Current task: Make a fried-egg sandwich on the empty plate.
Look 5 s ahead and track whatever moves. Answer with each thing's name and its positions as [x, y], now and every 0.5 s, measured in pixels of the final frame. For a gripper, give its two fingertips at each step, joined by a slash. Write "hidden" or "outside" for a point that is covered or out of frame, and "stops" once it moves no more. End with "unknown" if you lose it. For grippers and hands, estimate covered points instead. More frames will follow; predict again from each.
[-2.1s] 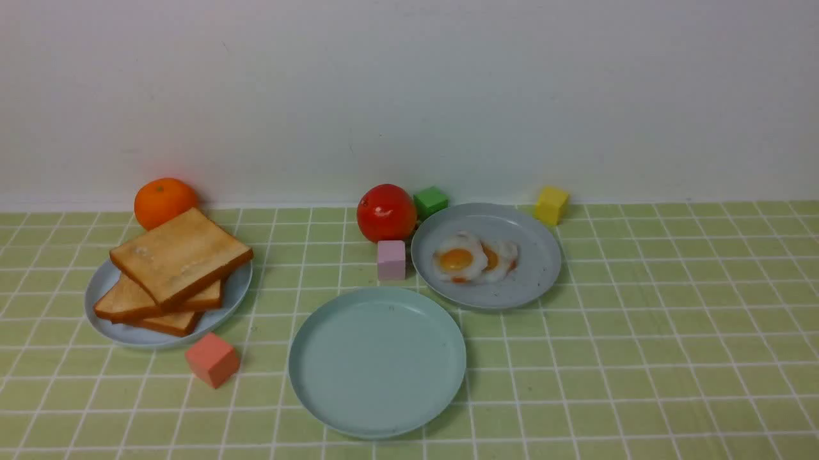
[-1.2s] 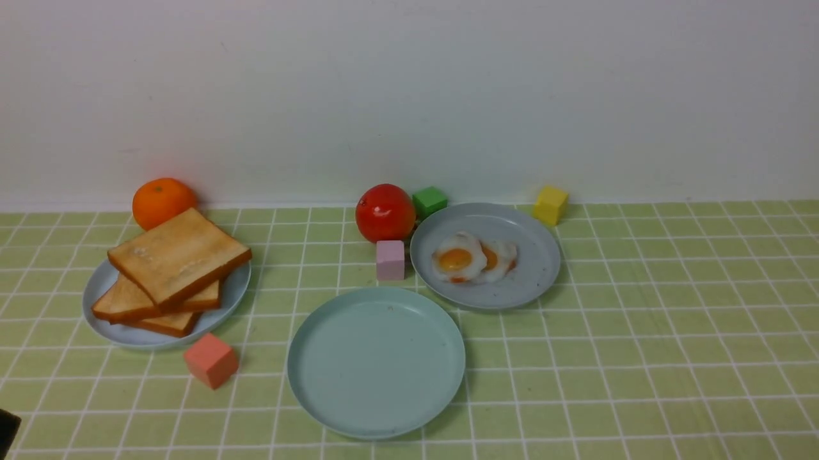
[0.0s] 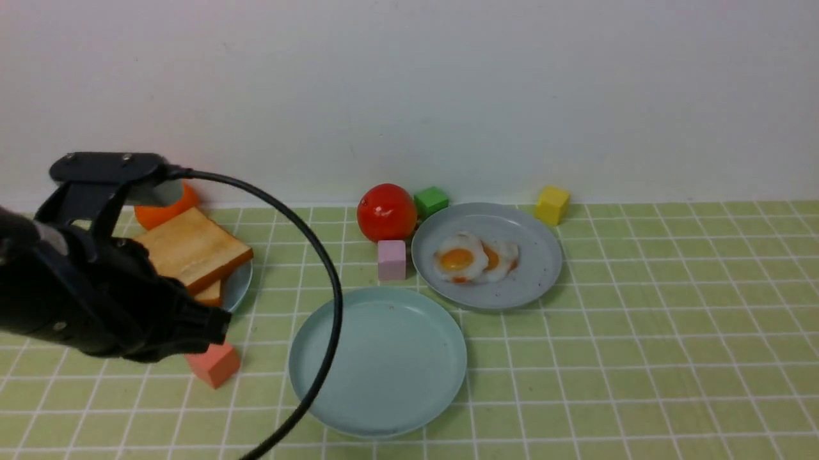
toast slice: [180, 256] [180, 256] [180, 257] [175, 260] [164, 264] [153, 261] [225, 279] [353, 332] [369, 357] [372, 360] [374, 362]
light blue plate: [168, 287] [168, 287] [168, 287] [165, 289] [157, 293] stops
robot's left gripper: [201, 343]/[201, 343] [193, 251]/[193, 251] [179, 252]/[210, 274] [178, 259]/[209, 285] [180, 266]/[206, 285] [171, 247]/[175, 249] [228, 246]/[233, 249] [397, 351]/[400, 355] [378, 359]/[403, 389] [322, 166]/[322, 166] [28, 319]/[28, 319]
robot's right gripper: outside outside outside outside outside outside outside outside outside [672, 322]/[688, 318] [495, 274]/[523, 277]

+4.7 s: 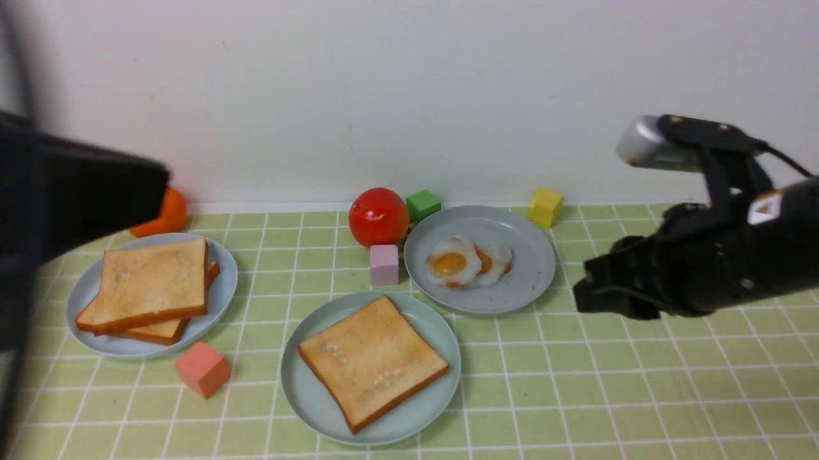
fried egg: [452, 262] [452, 262] [452, 262] [452, 262] [448, 261] [453, 251] [466, 238] [478, 239] [447, 269] [368, 334] [360, 361]
robot's left gripper: [152, 187]/[152, 187] [28, 326]/[28, 326] [63, 325]/[63, 325] [70, 326]/[70, 326] [70, 326]/[70, 326] [70, 326]/[71, 326] [63, 333]/[64, 334] [46, 352]/[48, 353] [38, 345]/[40, 346] [31, 339]/[34, 340] [31, 338]/[33, 340]
robot's right gripper: [582, 298]/[605, 296] [482, 260]/[509, 268] [460, 253]/[484, 264] [459, 253]/[483, 265] [455, 255]/[477, 266] [466, 260]/[469, 262] [481, 210]/[482, 211] [505, 206]/[506, 206] [466, 220]/[468, 221] [371, 295]/[372, 295] [352, 318]/[353, 318]

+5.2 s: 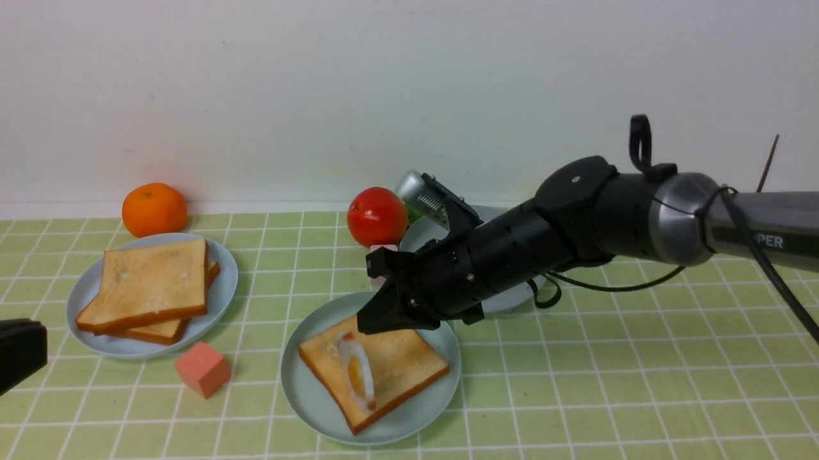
fried egg: [357, 372] [387, 379] [393, 381] [393, 381] [393, 381] [392, 379] [388, 372] [383, 364] stops
robot's left gripper: [31, 338]/[33, 340] [30, 340]/[33, 342] [154, 384]/[156, 385] [214, 313]/[214, 313] [200, 247]/[200, 247] [128, 248]/[128, 248] [131, 249]/[131, 249] [131, 249]/[131, 249] [141, 263]/[141, 263] [217, 292]/[217, 292] [185, 244]/[193, 245]
robot's right gripper: [358, 322]/[359, 322] [430, 305]/[448, 312] [571, 234]/[573, 234] [684, 337]/[686, 335] [471, 415]/[473, 413] [422, 435]/[423, 433] [424, 415]/[426, 414] [405, 393]/[407, 392] [423, 355]/[426, 353] [677, 322]/[680, 320] outside

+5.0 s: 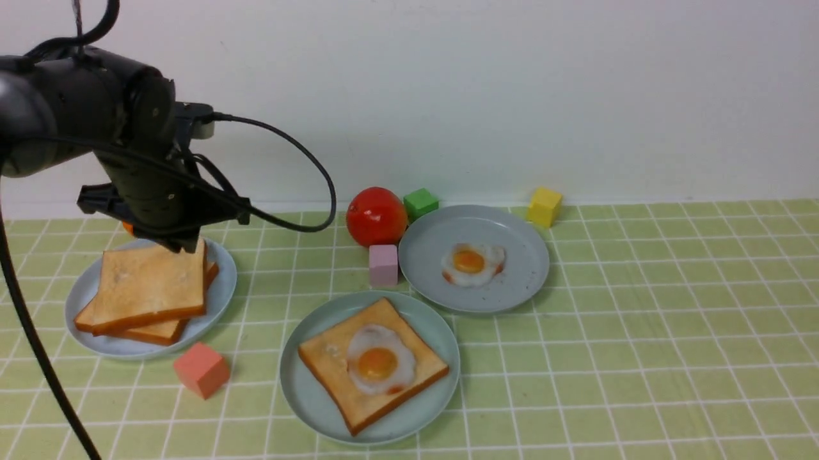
toast slice: [148, 285] [148, 285] [144, 284] [130, 282] [155, 285] [241, 296] [326, 307] [363, 321] [366, 336] [370, 345] [374, 358]
robot's left gripper: [185, 244]/[193, 245] [174, 267]/[219, 271] [175, 283]/[206, 288] [164, 278]/[183, 283] [141, 252]/[153, 255] [230, 253]/[241, 259] [358, 322]/[365, 332] [378, 335]/[383, 346] [379, 354]/[384, 365] [385, 364]/[390, 376] [382, 365]/[400, 400]

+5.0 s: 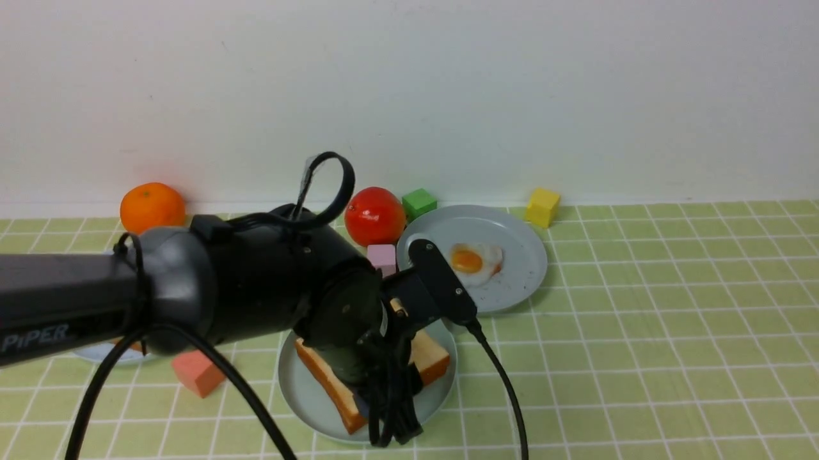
robot's left gripper: [382, 365]/[400, 400] [410, 259]/[416, 266] [215, 383]/[215, 383] outside outside outside outside outside outside [65, 432]/[65, 432] outside

